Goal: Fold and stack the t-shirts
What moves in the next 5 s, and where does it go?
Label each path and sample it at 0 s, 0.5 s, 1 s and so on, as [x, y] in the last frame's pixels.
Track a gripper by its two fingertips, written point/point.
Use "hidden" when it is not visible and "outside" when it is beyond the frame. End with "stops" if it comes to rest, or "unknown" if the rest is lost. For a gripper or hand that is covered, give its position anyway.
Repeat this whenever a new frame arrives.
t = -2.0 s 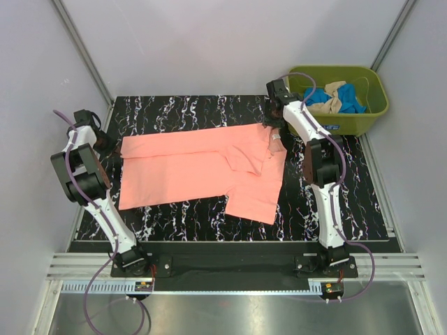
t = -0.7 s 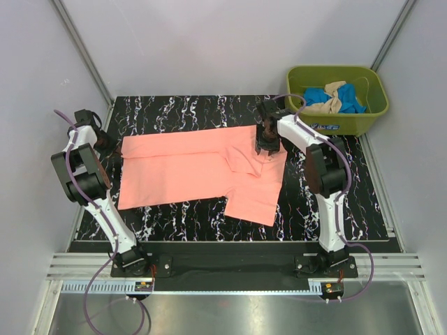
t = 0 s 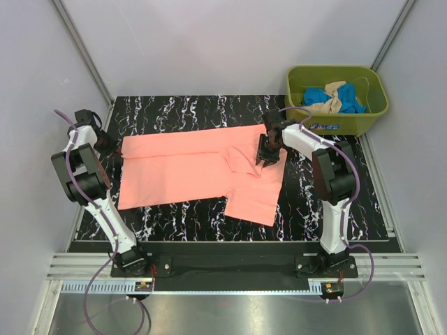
robot's left gripper: [121, 154]/[121, 154] [121, 154]/[121, 154] [121, 154]/[121, 154] [121, 146]/[121, 146] [121, 128]/[121, 128] [122, 116]/[122, 115] [123, 125]/[123, 125] [122, 147]/[122, 147] [124, 154]/[124, 154] [124, 155]/[124, 155] [122, 159]/[124, 156]
robot's right gripper: [257, 164]/[263, 166] [256, 166]/[261, 168] [260, 167]/[260, 167] [262, 129]/[262, 129] [268, 103]/[268, 103] [264, 96]/[264, 96] [265, 113]/[265, 113] [267, 121]/[267, 121] [268, 129]/[268, 129] [269, 134]/[269, 134] [269, 136]/[269, 136]

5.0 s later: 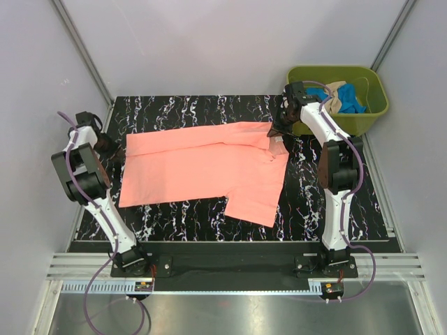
robot's left gripper: [122, 158]/[124, 156] [134, 149]/[135, 148] [134, 154]/[135, 153] [132, 154]/[134, 153] [129, 147]/[132, 145] [134, 151]/[136, 148] [134, 150]/[136, 148] [132, 152]/[134, 150] stops
robot's right gripper: [269, 136]/[269, 136] [266, 136]/[266, 136] [266, 136]/[266, 136] [273, 154]/[276, 155] [261, 123]/[271, 124] [269, 124]/[274, 124] [273, 123]/[275, 123] [282, 118]/[282, 118] [272, 120]/[277, 121] [269, 125]/[275, 126] [275, 118]/[275, 118]

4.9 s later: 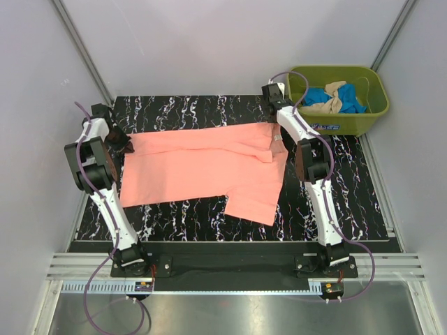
robot's left gripper: [131, 152]/[132, 151] [129, 153]/[133, 150] [130, 152]/[138, 144] [187, 160]/[192, 157] [204, 163]/[210, 161] [203, 165]/[209, 163] [202, 166]/[208, 164] [197, 164]/[202, 161] [195, 164]/[200, 162] [192, 163]/[198, 160] [190, 165]/[195, 163]
robot's right gripper: [274, 120]/[274, 120] [271, 116]/[279, 116] [258, 109]/[274, 110] [254, 161]/[269, 161] [257, 156]/[263, 156] [247, 114]/[259, 115] [242, 137]/[256, 139] [240, 135]/[252, 139] [235, 129]/[241, 134] [235, 122]/[236, 123] [236, 124]/[238, 128]

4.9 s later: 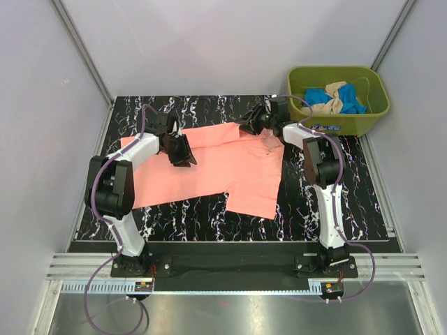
robot's left gripper: [190, 165]/[196, 162] [190, 165]/[195, 163] [197, 163]/[204, 159] [210, 163]/[216, 160] [225, 164]/[234, 163] [230, 157]/[236, 156] [233, 146]/[233, 146] [219, 156]/[230, 157] [205, 138]/[214, 137] [226, 163]/[232, 161] [224, 160]/[229, 158]
robot's right gripper: [236, 122]/[238, 127] [238, 133]/[238, 133] [238, 152]/[238, 152] [245, 147]/[253, 152] [261, 142]/[273, 145] [252, 139]/[260, 142] [256, 133]/[256, 133] [262, 150]/[263, 150] [265, 145]/[272, 148] [262, 149]/[268, 151] [261, 151]/[268, 154]

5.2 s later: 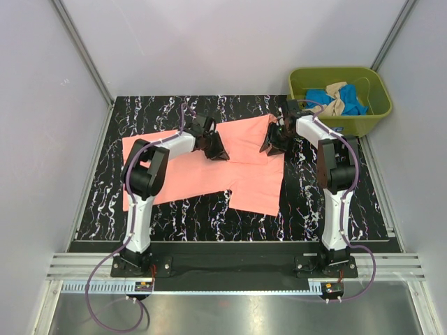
robot's left gripper: [227, 159]/[229, 158] [228, 156]/[228, 156] [227, 158]/[227, 158] [227, 156]/[227, 156] [218, 160]/[229, 159] [186, 137]/[194, 134] [153, 151]/[160, 146] [143, 150]/[151, 144] [170, 142]/[180, 136] [225, 160]/[233, 156] [230, 156]/[237, 153]
robot's right gripper: [261, 151]/[268, 155] [261, 152]/[268, 154] [261, 153]/[265, 154] [262, 149]/[262, 149] [273, 153]/[277, 154] [271, 131]/[275, 132] [274, 129]/[274, 129] [268, 120]/[272, 120] [264, 120]/[277, 122] [264, 146]/[268, 146] [265, 147]/[269, 148]

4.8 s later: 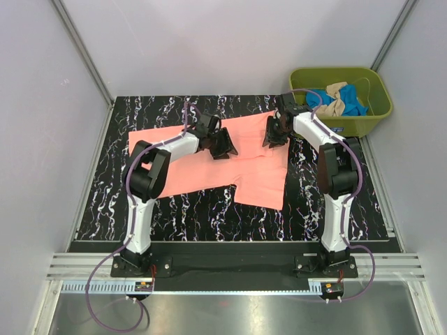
robot's left gripper: [229, 157]/[237, 153] [232, 156]/[236, 153] [233, 156]/[235, 155] [234, 154]/[235, 154] [232, 158]/[233, 157] [227, 158]/[233, 155] [167, 137]/[174, 133] [146, 149]/[152, 144] [133, 143]/[146, 135] [122, 189]/[132, 178] [122, 202]/[131, 192]
robot's right gripper: [264, 146]/[269, 147] [265, 152]/[271, 153] [268, 153]/[275, 154] [272, 155]/[272, 155] [273, 156]/[273, 156] [271, 157]/[277, 158] [264, 117]/[271, 119] [260, 121]/[266, 124] [252, 115]/[263, 119] [246, 128]/[259, 132] [255, 169]/[268, 173]

